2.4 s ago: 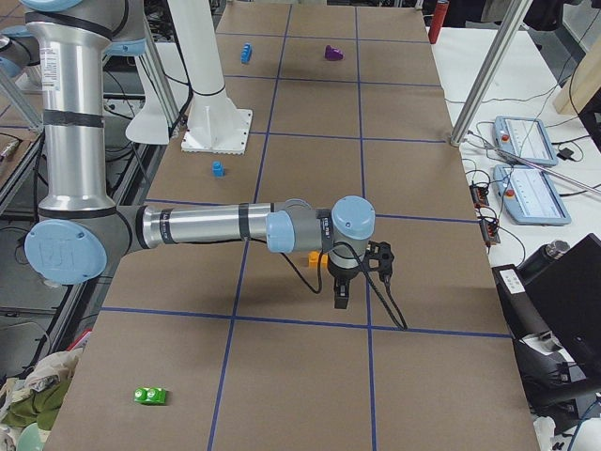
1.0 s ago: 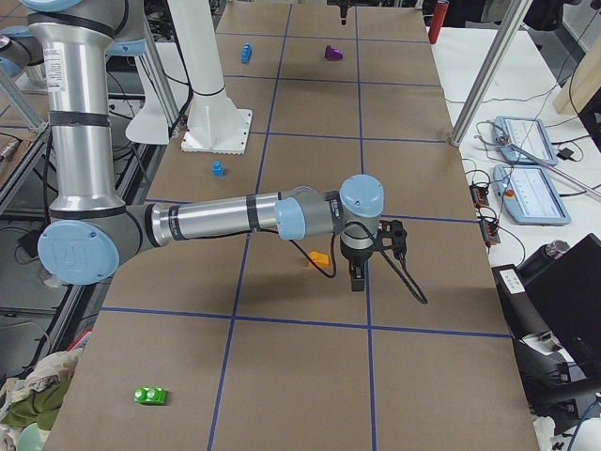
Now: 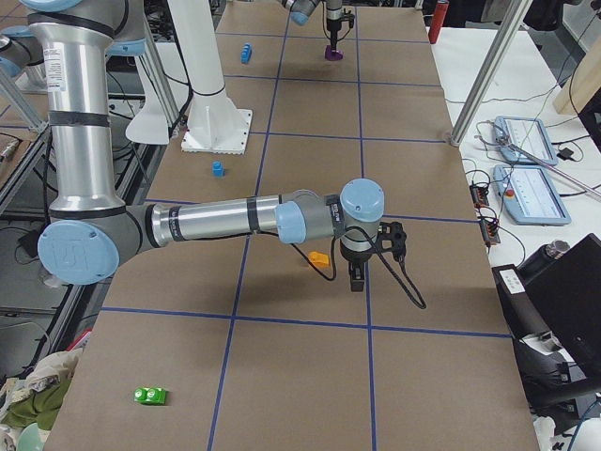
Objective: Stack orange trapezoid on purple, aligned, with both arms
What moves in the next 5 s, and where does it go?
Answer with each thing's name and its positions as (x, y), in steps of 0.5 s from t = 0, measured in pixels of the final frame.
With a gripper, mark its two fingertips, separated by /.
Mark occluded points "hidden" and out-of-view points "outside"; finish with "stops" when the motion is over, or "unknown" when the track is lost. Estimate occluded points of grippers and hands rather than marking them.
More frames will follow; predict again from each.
purple trapezoid block: (333, 54) (335, 53) (336, 53) (339, 75) (341, 96) (343, 115) (342, 127) (339, 133) stops
robot's left gripper: (330, 53)/(329, 61) (328, 56)/(328, 62) (331, 58)/(331, 61) (339, 71)/(338, 74) (342, 96)/(339, 100) (340, 119)/(336, 123) (340, 129)/(336, 132) (337, 133)/(332, 138) (342, 129)/(331, 139) (355, 105)/(346, 115) (356, 88)/(347, 99)
robot's right gripper: (353, 255)/(355, 286) (352, 254)/(355, 285) (353, 253)/(355, 284) (352, 256)/(354, 287) (350, 262)/(351, 294) (349, 260)/(349, 292) (349, 260)/(349, 291) (349, 260)/(349, 292) (350, 259)/(350, 290) (355, 239)/(355, 269) (336, 232)/(337, 259)

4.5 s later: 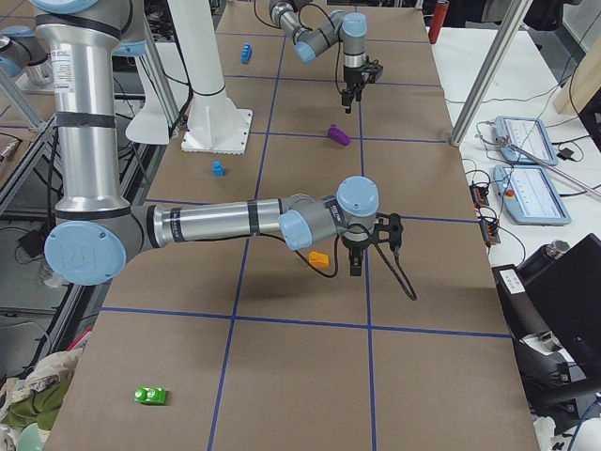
orange trapezoid block: (318, 259) (318, 259) (318, 259) (318, 259) (318, 260) (320, 257) (325, 245) (330, 232) (349, 183) (357, 135) (351, 112)
robot's left gripper: (355, 105)/(346, 116) (356, 88)/(347, 99) (354, 85)/(346, 96) (354, 85)/(345, 96) (354, 85)/(345, 96) (354, 85)/(345, 96) (353, 85)/(345, 96) (354, 82)/(345, 92) (363, 66)/(355, 77) (366, 38)/(359, 48) (358, 15)/(352, 25)
robot's right gripper: (355, 240)/(355, 269) (337, 232)/(337, 259) (322, 237)/(324, 261) (315, 242)/(317, 265) (314, 249)/(316, 272) (315, 254)/(317, 270) (316, 254)/(317, 268) (322, 241)/(323, 249) (349, 182)/(349, 190) (357, 126)/(355, 133) (348, 108)/(345, 113)

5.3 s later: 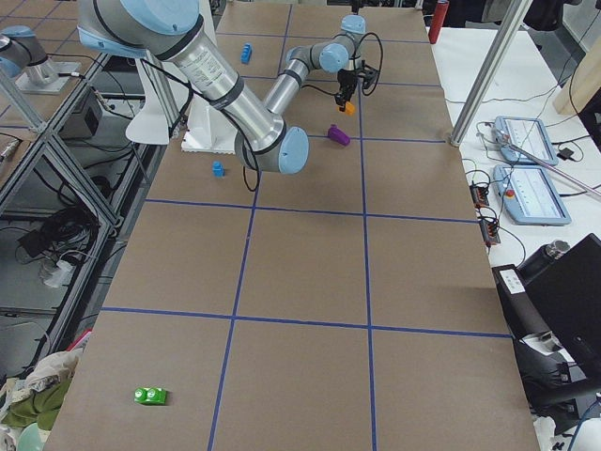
orange trapezoid block: (347, 107) (344, 112) (340, 117) (338, 122) (339, 123) (339, 124) stops
robot's right gripper: (345, 107)/(341, 112) (342, 113)/(336, 117) (338, 117)/(333, 121) (337, 122)/(332, 125) (337, 123)/(332, 126) stops

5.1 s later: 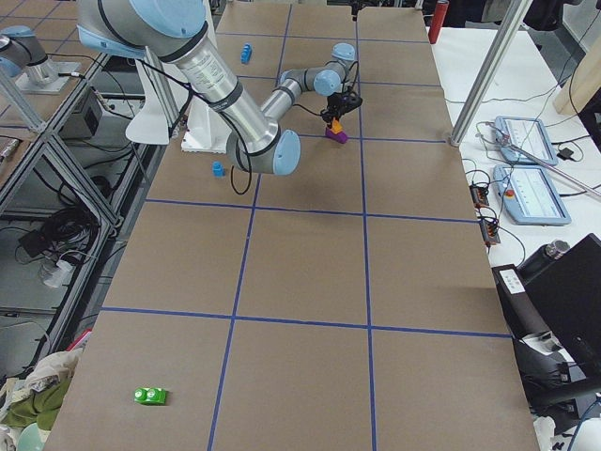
robot's left gripper: (354, 17)/(350, 27) (354, 17)/(350, 27) (354, 17)/(350, 27) (354, 17)/(350, 27) (355, 17)/(350, 27) (354, 17)/(349, 27) (352, 17)/(348, 27) (352, 16)/(347, 26) (349, 9)/(344, 18) (343, 4)/(340, 12) (342, 2)/(339, 10)
robot's right gripper: (334, 125)/(329, 128) (335, 125)/(329, 128) (334, 126)/(328, 129) (338, 121)/(328, 128) (357, 102)/(342, 113) (374, 134)/(365, 150) (376, 201)/(376, 223) (360, 255)/(366, 284) (354, 275)/(361, 306) (350, 273)/(351, 304) (348, 272)/(346, 303)

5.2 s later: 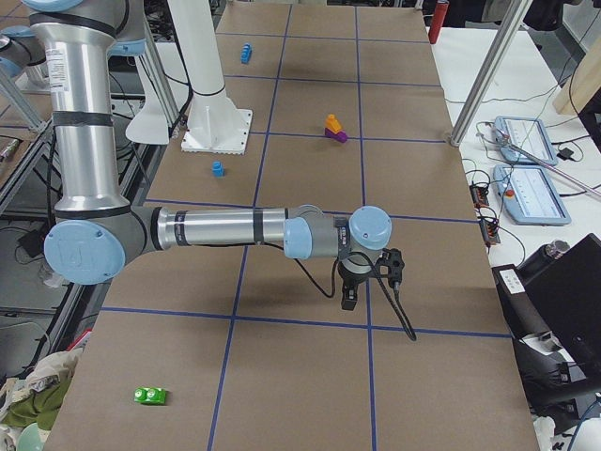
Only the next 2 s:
robot's right gripper: (347, 272)/(346, 303) (347, 275)/(346, 306) (343, 282)/(343, 313) (340, 283)/(340, 314) (338, 284)/(339, 316)

